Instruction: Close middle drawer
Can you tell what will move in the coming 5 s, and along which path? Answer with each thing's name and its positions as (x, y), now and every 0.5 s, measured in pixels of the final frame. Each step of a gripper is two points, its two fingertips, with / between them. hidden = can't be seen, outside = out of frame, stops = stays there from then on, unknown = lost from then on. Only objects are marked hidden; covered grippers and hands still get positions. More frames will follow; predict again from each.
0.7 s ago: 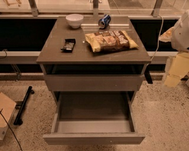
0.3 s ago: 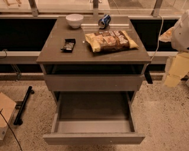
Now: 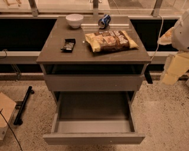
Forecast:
robot gripper: (158, 42)/(162, 85) (150, 64)/(152, 82) (145, 77)/(146, 85) (141, 87)/(142, 92) (133, 97)/(134, 101) (129, 105)/(130, 109) (126, 107)/(127, 112) (122, 113)/(123, 117) (119, 118)/(120, 123) (117, 121)/(119, 125) (116, 125)/(117, 129)

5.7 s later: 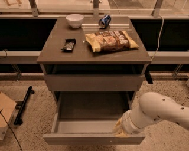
grey drawer: (94, 117) (94, 117) (94, 117) (94, 117) (94, 117) (94, 114) (94, 112) (94, 108) (94, 105) (94, 102) (94, 100)
robot gripper: (113, 131)/(115, 136) (111, 136)/(112, 140) (111, 140)/(112, 144) (112, 142)/(113, 146) (113, 142)/(115, 146) (113, 141)/(115, 145) (113, 139)/(115, 143) (112, 137)/(114, 140) (110, 132)/(112, 135) (109, 125)/(110, 128) (109, 118)/(110, 121)

